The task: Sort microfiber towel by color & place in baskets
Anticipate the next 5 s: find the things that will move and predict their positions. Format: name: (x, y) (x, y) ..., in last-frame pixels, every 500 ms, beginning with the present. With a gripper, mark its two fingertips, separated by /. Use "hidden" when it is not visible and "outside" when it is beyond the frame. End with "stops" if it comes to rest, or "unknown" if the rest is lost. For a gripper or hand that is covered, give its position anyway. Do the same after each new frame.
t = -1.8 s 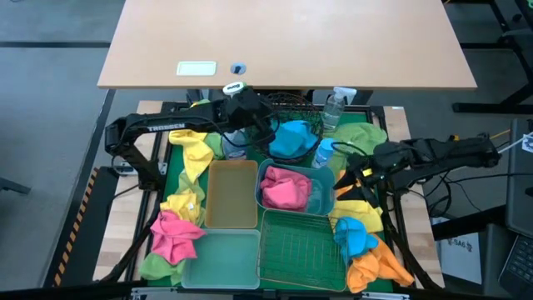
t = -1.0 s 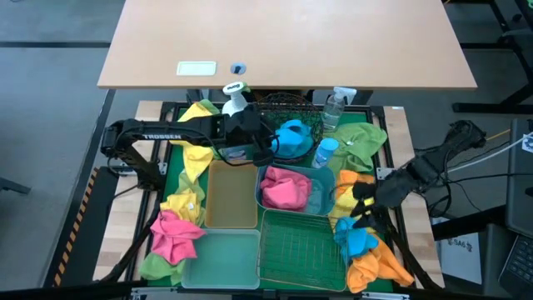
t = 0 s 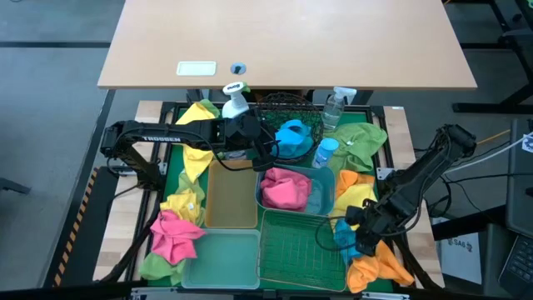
blue microfiber towel: (354, 238) (354, 238) (354, 238) (352, 240) (352, 239) (354, 219) (347, 160) (330, 136) (312, 123) (294, 109) (273, 114)
robot's left gripper: (278, 132)/(280, 140) (279, 133)/(280, 141) (279, 135)/(280, 143) (279, 135)/(280, 143) (279, 134)/(280, 143) (278, 133)/(280, 141) (278, 133)/(280, 141) (278, 133)/(280, 141) (278, 133)/(280, 141) (278, 133)/(280, 141) (263, 132)/(265, 141)
robot's right gripper: (356, 241)/(358, 230) (358, 227)/(361, 215) (355, 228)/(358, 216) (353, 228)/(356, 218) (357, 224)/(357, 222) (359, 200)/(359, 199) (367, 139)/(367, 139) (398, 94)/(398, 94) (367, 106)/(368, 106) (315, 77)/(315, 77) (282, 81)/(282, 80)

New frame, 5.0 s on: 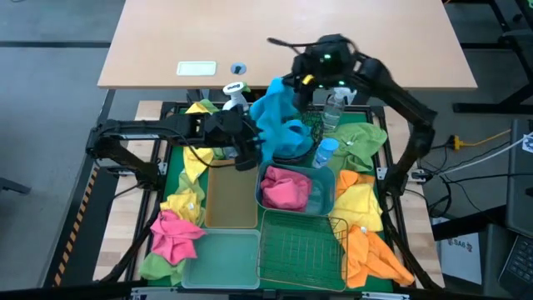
blue microfiber towel: (273, 114) (281, 109) (286, 124) (288, 133) stops
yellow microfiber towel: (193, 140) (193, 140) (193, 140) (193, 140) (193, 140) (193, 140) (193, 140) (193, 140) (193, 140) (198, 135) (205, 140)
robot's left gripper: (263, 132)/(265, 141) (251, 145)/(252, 153) (232, 155)/(235, 163) (221, 168)/(223, 175) (201, 157)/(204, 163) (203, 151)/(207, 156) (203, 152)/(208, 157) (205, 142)/(210, 147) (208, 144)/(208, 145) (210, 141)/(210, 141) (215, 127)/(215, 127)
robot's right gripper: (282, 81)/(282, 80) (289, 79)/(289, 79) (291, 115)/(291, 114) (292, 121)/(292, 121) (291, 123)/(293, 117) (291, 125)/(293, 116) (291, 125)/(293, 116) (291, 125)/(293, 116) (292, 122)/(295, 113) (303, 113)/(305, 103) (325, 115)/(328, 104)

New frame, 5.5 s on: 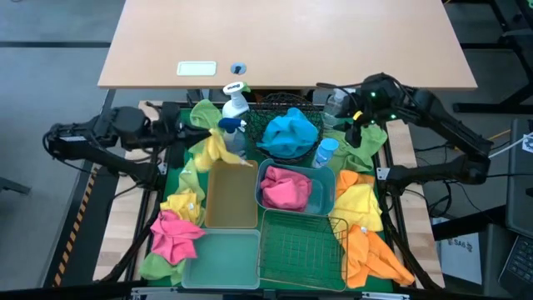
yellow microfiber towel: (215, 152) (214, 169) (220, 178) (238, 181) (245, 187) (234, 187) (228, 190) (229, 193) (230, 195) stops
robot's left gripper: (212, 133)/(212, 133) (206, 146)/(206, 146) (201, 141)/(201, 141) (238, 162)/(238, 162) (226, 170)/(226, 170) (207, 171)/(207, 171) (194, 163)/(194, 163) (221, 179)/(221, 179) (235, 188)/(235, 188) (234, 188)/(235, 190) (227, 198)/(231, 204)

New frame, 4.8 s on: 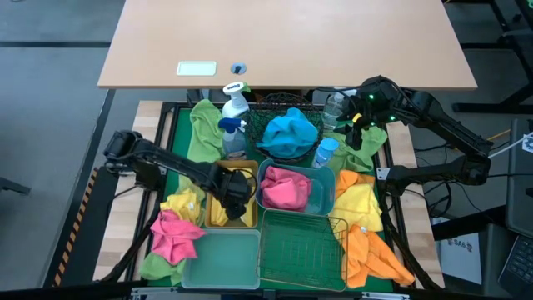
orange microfiber towel: (354, 184) (354, 184) (354, 184) (354, 184) (353, 184) (353, 184) (350, 178) (346, 165) (341, 160) (330, 172) (319, 217)
robot's right gripper: (334, 131)/(337, 121) (338, 139)/(340, 129) (343, 168)/(344, 158) (348, 171)/(352, 162) (344, 177)/(348, 168) (344, 178)/(345, 175) (347, 174)/(347, 174) (350, 152)/(350, 151) (354, 135)/(354, 134) (353, 139)/(353, 139) (333, 200)/(333, 200)

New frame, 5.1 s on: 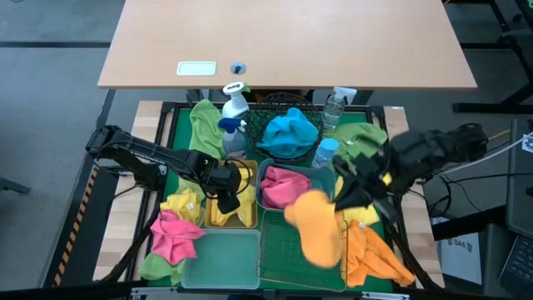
orange microfiber towel: (316, 227) (306, 242) (302, 244) (301, 247) (300, 251) stops
robot's left gripper: (229, 191)/(232, 196) (229, 191)/(232, 197) (228, 191)/(231, 197) (228, 192)/(231, 198) (220, 182)/(222, 188) (202, 148)/(206, 152) (195, 126)/(200, 128) (188, 127)/(194, 128) (194, 128)/(200, 129) (197, 136)/(202, 136) (196, 139)/(202, 139)
robot's right gripper: (331, 211)/(331, 211) (318, 225)/(318, 224) (312, 239)/(312, 238) (311, 243)/(310, 239) (316, 247)/(311, 235) (328, 237)/(323, 224) (330, 235)/(325, 223) stops

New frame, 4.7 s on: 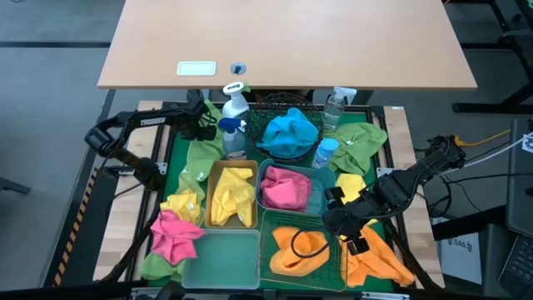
green microfiber towel: (206, 139) (206, 140) (206, 144) (204, 144) (204, 146) (213, 143) (225, 163) (235, 209) (231, 225) (227, 242) (224, 255)
robot's left gripper: (196, 138)/(202, 138) (198, 139)/(201, 139) (202, 141)/(202, 141) (200, 133)/(200, 133) (201, 132)/(201, 132) (203, 127)/(203, 127) (211, 152)/(211, 152) (216, 201)/(216, 201) (211, 242)/(211, 242) (211, 256)/(211, 256) (213, 253)/(213, 253)
robot's right gripper: (331, 234)/(326, 222) (335, 229)/(330, 217) (340, 201)/(338, 188) (339, 195)/(338, 183) (334, 189)/(335, 178) stops

